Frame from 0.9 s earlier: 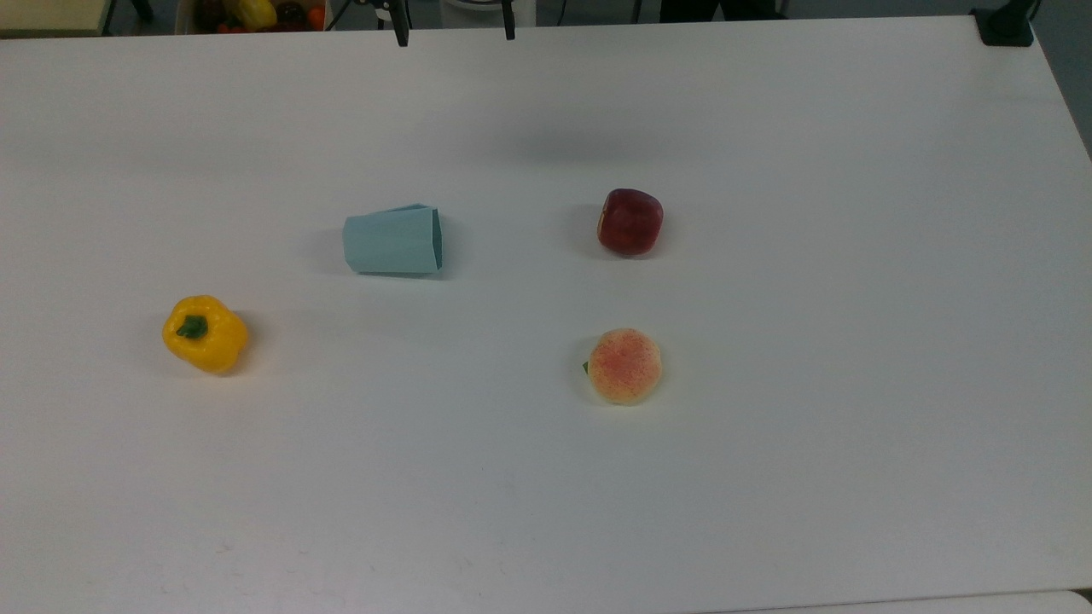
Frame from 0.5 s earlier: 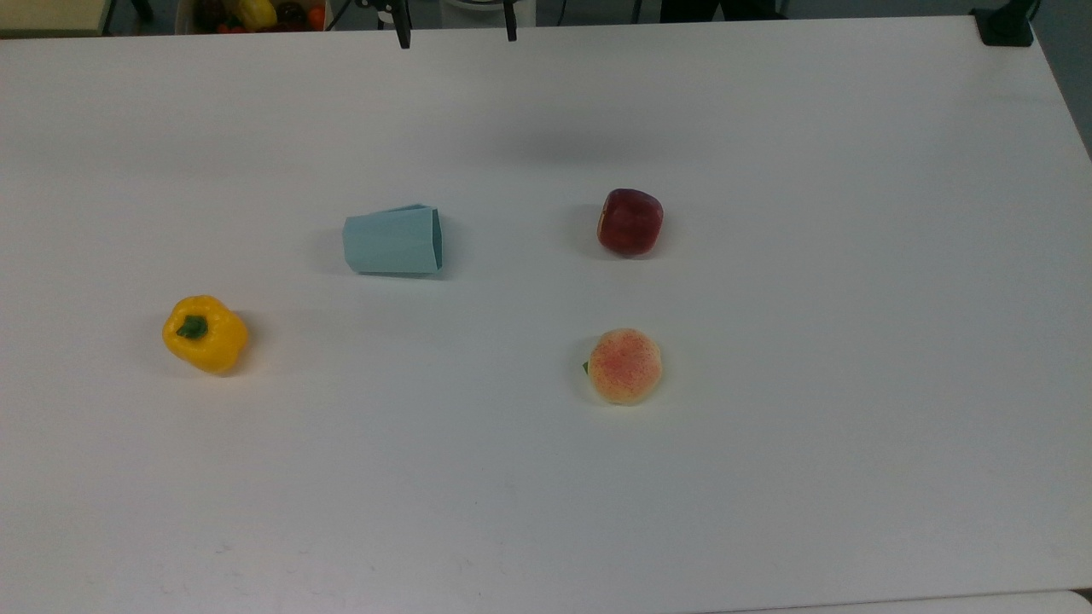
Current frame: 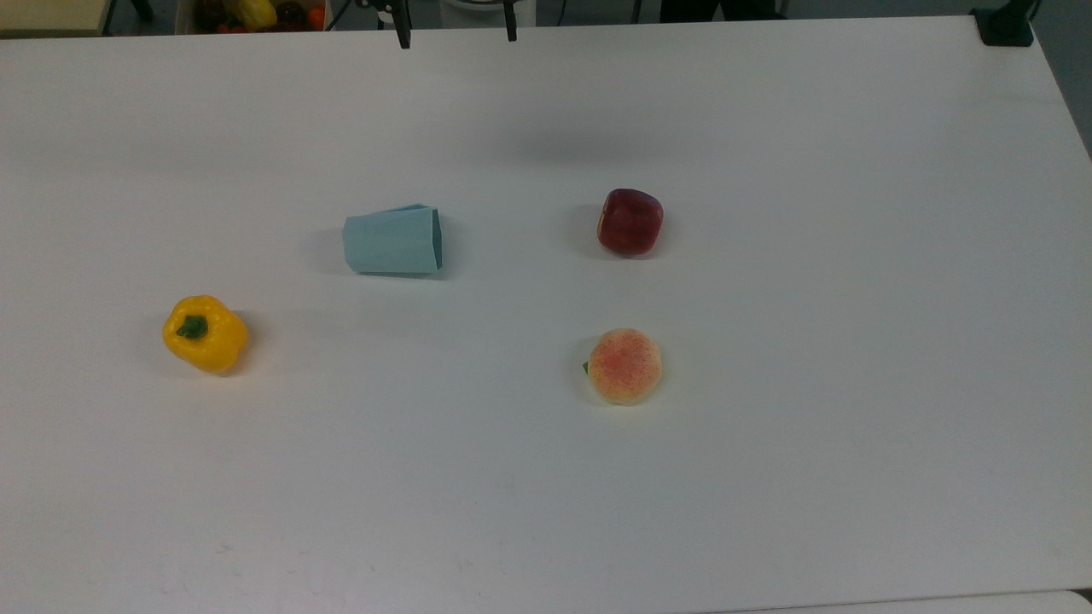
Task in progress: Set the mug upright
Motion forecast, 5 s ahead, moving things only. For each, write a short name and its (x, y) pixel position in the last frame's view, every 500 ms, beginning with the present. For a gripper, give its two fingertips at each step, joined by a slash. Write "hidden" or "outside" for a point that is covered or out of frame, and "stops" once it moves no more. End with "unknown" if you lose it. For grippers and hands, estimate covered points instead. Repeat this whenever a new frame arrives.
light blue mug: (392, 241) (392, 241) (392, 241) (392, 241) (392, 241) (392, 241) (392, 241) (392, 241) (390, 241) (372, 242) (369, 242)
black robot gripper: (404, 46)/(512, 39) (404, 46)/(512, 39) (404, 46)/(512, 39) (396, 28)/(504, 22) (387, 38)/(495, 39) (394, 75)/(498, 88) (422, 158)/(510, 183) (408, 198)/(483, 227) (371, 208)/(441, 238) (330, 221)/(404, 244) (334, 228)/(400, 245)

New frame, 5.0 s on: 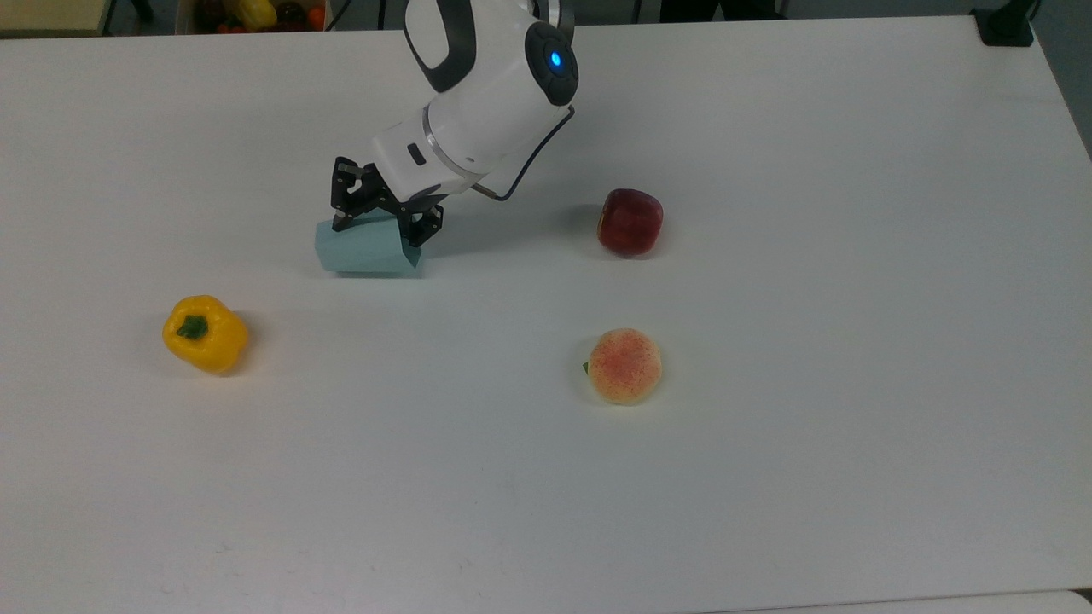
light blue mug: (369, 242) (405, 227) (423, 201) (391, 188) (364, 206) (355, 213) (354, 227) stops
black robot gripper: (334, 229)/(399, 246) (368, 224)/(424, 232) (385, 210)/(443, 202) (358, 211)/(411, 190) (334, 232)/(382, 206) (328, 240)/(374, 214) (318, 247)/(375, 222) (312, 231)/(388, 214) (339, 166)/(434, 159) (404, 49)/(510, 46) outside

